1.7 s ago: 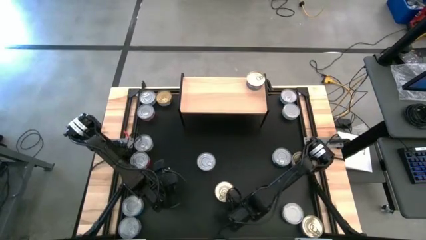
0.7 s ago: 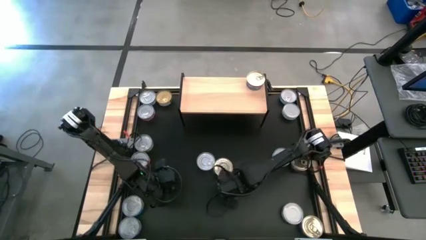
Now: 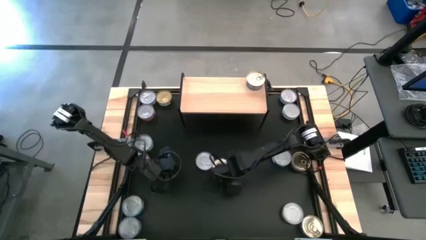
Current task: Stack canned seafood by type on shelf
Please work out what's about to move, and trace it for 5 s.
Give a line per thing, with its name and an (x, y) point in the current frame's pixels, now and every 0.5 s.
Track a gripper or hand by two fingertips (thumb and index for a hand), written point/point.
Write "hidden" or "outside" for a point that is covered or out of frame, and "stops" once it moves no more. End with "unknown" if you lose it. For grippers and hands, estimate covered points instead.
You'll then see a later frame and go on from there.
gold-lidded seafood can: (219, 167) (209, 171) (207, 172) stops
silver can: (204, 161) (198, 159) stops
left gripper: (174, 169)/(174, 165) (178, 162)/(178, 157) (180, 168)/(182, 164) (183, 180)/(185, 176) (184, 186)/(186, 182) (183, 185)/(184, 181) (183, 183)/(185, 178) (183, 181)/(185, 176) (185, 181)/(186, 173) (189, 182)/(188, 171) (193, 183)/(191, 169)
right gripper: (211, 162)/(218, 158) (221, 177)/(227, 172) (233, 198)/(239, 193) (234, 207)/(241, 199) (224, 193)/(230, 181) (219, 174)/(223, 163) (220, 172)/(224, 161) (221, 169)/(224, 158) (220, 169)/(223, 158) (219, 173)/(220, 162) (212, 177)/(213, 163)

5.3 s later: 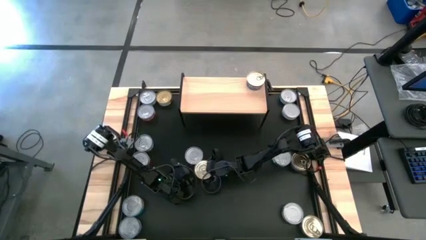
gold-lidded seafood can: (204, 170) (210, 176) (235, 133) (257, 86) (258, 75) (256, 73) (255, 73) (253, 74) (250, 75) stops
pale pull-tab seafood can: (255, 81) (255, 81) (255, 81) (255, 81) (255, 81) (255, 81) (254, 81) (250, 81) (246, 82) stops
left gripper: (193, 184)/(191, 170) (194, 181)/(190, 168) (197, 163)/(197, 154) (203, 124)/(204, 119) (222, 89)/(222, 85) (243, 72)/(243, 68) (249, 72)/(249, 68) (251, 73)/(252, 69) (250, 75)/(252, 71) (248, 78)/(251, 71) (246, 80)/(250, 72)
right gripper: (208, 177)/(208, 161) (213, 183)/(214, 166) (236, 145)/(242, 126) (252, 95)/(263, 78) (252, 83)/(264, 67) (250, 80)/(262, 65) (249, 80)/(261, 66) (247, 81)/(258, 67) (244, 82)/(255, 67) stops

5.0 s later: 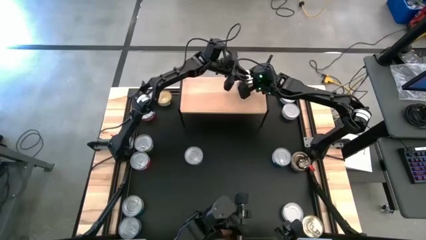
left gripper: (246, 80)/(250, 72) (245, 80)/(249, 71) (242, 79)/(246, 71) (240, 76)/(244, 70) (238, 73)/(243, 67) (239, 72)/(243, 67) (240, 71)/(243, 67) (239, 69)/(241, 65) (234, 65)/(236, 62) (227, 69)/(228, 65) (232, 72)/(234, 69)
hand on the left: (232, 233)/(229, 221) (228, 232)/(227, 218) (225, 228)/(225, 214) (223, 226)/(224, 211) (224, 228)/(225, 212) (224, 232)/(224, 214) (223, 233)/(223, 215) (220, 231)/(219, 213) (213, 226)/(214, 206) (206, 234)/(208, 212) (209, 239)/(214, 221)

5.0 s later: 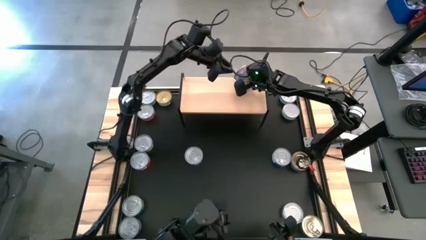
left gripper: (232, 72)/(234, 69) (235, 72)/(237, 61) (239, 73)/(240, 58) (240, 74)/(241, 59) (240, 76)/(242, 60) (239, 79)/(242, 64) (238, 82)/(242, 67) (239, 82)/(243, 69) (244, 85)/(248, 73) (243, 83)/(247, 72) (241, 81)/(245, 71)
right gripper: (240, 79)/(250, 66) (240, 79)/(250, 66) (240, 79)/(250, 66) (240, 79)/(250, 66) (240, 80)/(250, 66) (240, 81)/(250, 66) (241, 82)/(252, 66) (247, 82)/(257, 65) (255, 78)/(255, 65) (250, 76)/(250, 65) (249, 75)/(248, 64)
hand on the left: (209, 239)/(214, 221) (219, 238)/(217, 214) (225, 237)/(220, 210) (227, 237)/(222, 210) (227, 237)/(223, 209) (227, 236)/(223, 209) (225, 236)/(222, 210) (225, 237)/(224, 214) (220, 237)/(229, 218) (219, 237)/(227, 217) (217, 235)/(223, 212)

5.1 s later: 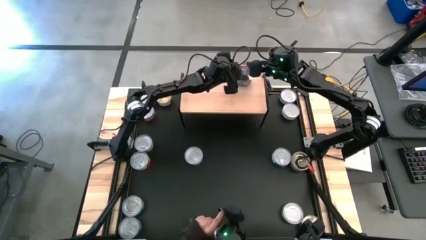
left gripper: (240, 81)/(244, 71) (245, 85)/(248, 74) (240, 81)/(243, 71) (240, 84)/(242, 73) (239, 88)/(242, 77) (237, 89)/(241, 77) (236, 87)/(240, 76) (236, 87)/(240, 76) (236, 87)/(240, 76) (236, 87)/(240, 76) (233, 86)/(237, 74)
right gripper: (249, 75)/(248, 63) (250, 75)/(250, 64) (249, 75)/(248, 64) (248, 77)/(247, 65) (248, 77)/(247, 65) (244, 77)/(243, 65) (242, 81)/(242, 69) (242, 84)/(244, 69) (242, 85)/(245, 69) (242, 87)/(244, 71) (239, 87)/(241, 71)
hand on the left: (216, 234)/(222, 211) (220, 239)/(226, 223) (214, 237)/(220, 217) (215, 237)/(222, 216) (217, 239)/(223, 222) (215, 238)/(222, 219) (212, 237)/(220, 213) (212, 237)/(220, 213) (213, 237)/(221, 213) (213, 237)/(222, 214) (208, 239)/(214, 219)

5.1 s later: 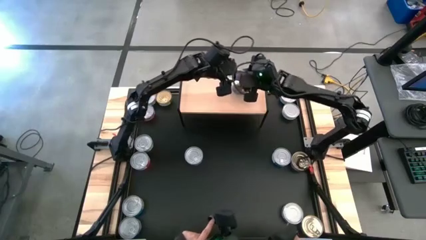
left gripper: (232, 85)/(236, 74) (231, 85)/(235, 73) (225, 82)/(229, 72) (226, 82)/(230, 72) (227, 82)/(231, 72) (231, 84)/(235, 73) (233, 84)/(237, 74) (230, 79)/(233, 69) (225, 66)/(229, 58) (227, 72)/(230, 62) (230, 77)/(232, 67)
right gripper: (239, 87)/(240, 71) (237, 90)/(239, 74) (236, 89)/(238, 72) (237, 90)/(240, 73) (240, 90)/(244, 73) (244, 89)/(249, 73) (245, 88)/(250, 72) (246, 85)/(251, 70) (246, 85)/(251, 70) (248, 85)/(252, 70) (249, 85)/(254, 70)
hand on the left: (207, 239)/(213, 219) (207, 239)/(214, 221) (199, 236)/(206, 213) (201, 237)/(209, 217) (203, 239)/(211, 220) (210, 239)/(217, 223) (212, 239)/(218, 220) (204, 234)/(210, 212) (200, 214)/(206, 192) (201, 220)/(208, 200) (203, 227)/(211, 207)
hand on the right: (296, 239)/(296, 236) (291, 239)/(290, 234) (288, 239)/(284, 230) (289, 239)/(287, 229) (293, 239)/(291, 230) (299, 239)/(298, 231) (303, 239)/(304, 233) (306, 239)/(309, 234) (304, 239)/(306, 235) (307, 239)/(310, 233) (311, 239)/(314, 232)

